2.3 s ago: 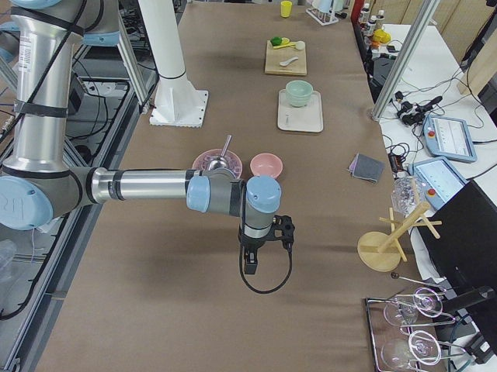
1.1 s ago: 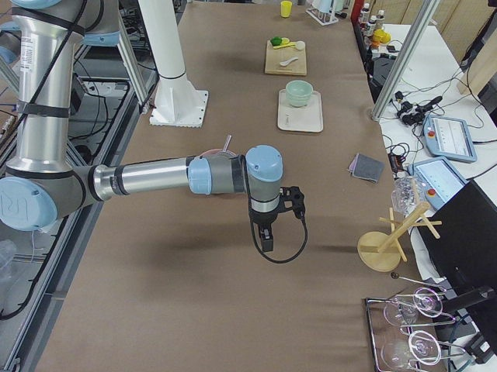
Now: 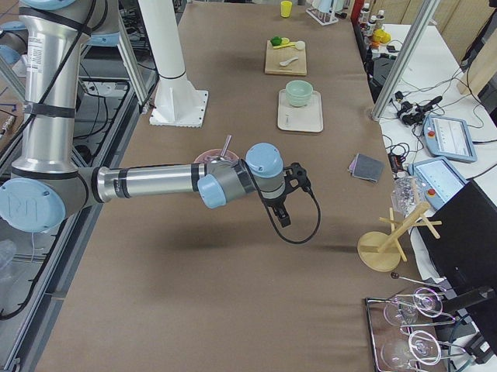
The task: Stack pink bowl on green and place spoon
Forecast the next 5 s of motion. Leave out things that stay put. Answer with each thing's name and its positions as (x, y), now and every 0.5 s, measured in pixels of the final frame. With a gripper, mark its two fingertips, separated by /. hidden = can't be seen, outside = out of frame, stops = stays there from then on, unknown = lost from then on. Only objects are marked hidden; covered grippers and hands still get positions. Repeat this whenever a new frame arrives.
small pink bowl: hidden hidden hidden (266, 167) (267, 167) (267, 167) (281, 148) (297, 125) (305, 95) (306, 84) (304, 81)
robot's right gripper: (273, 198)/(284, 221) (275, 171)/(283, 192) (276, 161)/(282, 180) (273, 166)/(277, 183) (271, 174)/(274, 184) (271, 177)/(272, 180) (277, 171)/(278, 172) (297, 138)/(297, 139) (305, 105)/(305, 106) (307, 86)/(306, 87) (301, 90)/(301, 90)

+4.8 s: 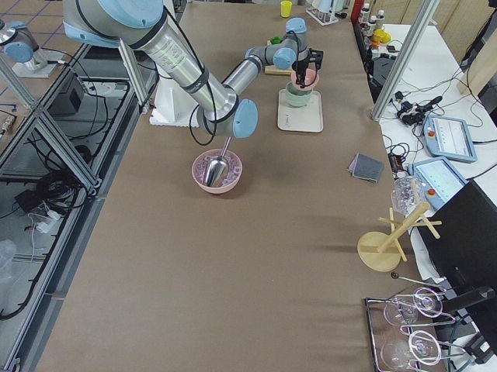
robot's left gripper: outside outside outside outside outside outside/(289, 0) (293, 11)/(291, 17) (296, 27)/(298, 33) (293, 40)/(299, 46) (287, 54)/(293, 61) (286, 59)/(291, 65)
robot's right gripper: (302, 88)/(302, 89) (298, 93)/(298, 93) (297, 95)/(297, 95) (298, 96)/(297, 97) (301, 96)/(300, 99) (306, 93)/(305, 106) (308, 125)/(311, 139) (315, 156)/(322, 173) (302, 204)/(312, 224) (295, 225)/(304, 247) (295, 227)/(304, 249)

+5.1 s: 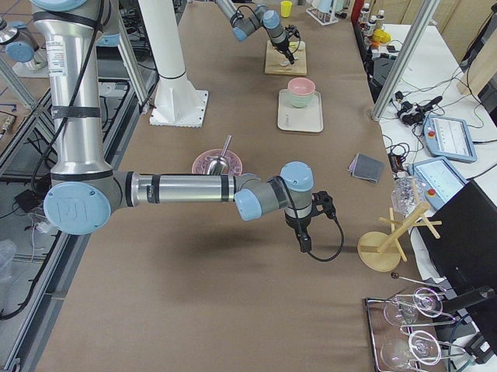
white spoon: (288, 61) (288, 61) (287, 61) (295, 64) (305, 69) (313, 74) (310, 79) (308, 84) stops
robot's left gripper: (286, 58)/(291, 64) (286, 58)/(289, 64) (288, 62)/(289, 62) (295, 64)/(296, 64) (307, 65)/(308, 66) (314, 75)/(315, 76) (309, 78)/(312, 79) (296, 63)/(301, 71) (301, 32)/(298, 43) (305, 1)/(298, 9) outside/(283, 1)
robot's right gripper: (295, 227)/(304, 249) (295, 227)/(304, 250) (295, 227)/(304, 250) (292, 230)/(300, 253) (284, 239)/(291, 262) (276, 246)/(281, 271) (273, 249)/(277, 274) (270, 253)/(273, 279) (269, 256)/(271, 283) (269, 257)/(270, 284) (270, 248)/(272, 275)

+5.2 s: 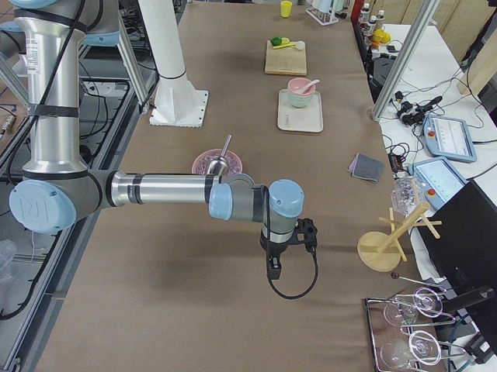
robot's left gripper: outside/(277, 0) outside stops
robot's right gripper: (268, 248)/(270, 275) (264, 252)/(266, 279) (262, 252)/(264, 280) stops

